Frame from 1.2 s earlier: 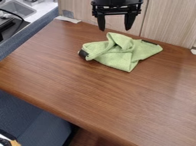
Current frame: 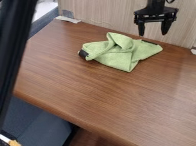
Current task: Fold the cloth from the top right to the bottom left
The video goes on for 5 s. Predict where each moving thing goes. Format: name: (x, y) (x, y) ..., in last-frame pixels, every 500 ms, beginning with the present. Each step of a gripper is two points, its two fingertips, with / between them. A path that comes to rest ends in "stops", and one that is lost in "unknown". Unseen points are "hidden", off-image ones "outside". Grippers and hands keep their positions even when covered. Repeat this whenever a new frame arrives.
green cloth: (119, 51) (119, 51) (119, 51) (119, 52) (122, 51) (121, 49) (114, 51) (110, 54) (107, 55) (104, 57) (106, 56)
black robot gripper: (141, 36)/(164, 35) (145, 44)/(165, 45) (148, 52)/(161, 52) (150, 53)/(156, 53) (151, 43)/(156, 43) (140, 30)/(145, 29) (120, 32)/(125, 32) (108, 44)/(114, 44) (100, 53)/(107, 52) (93, 61)/(100, 61) (88, 50)/(102, 49)

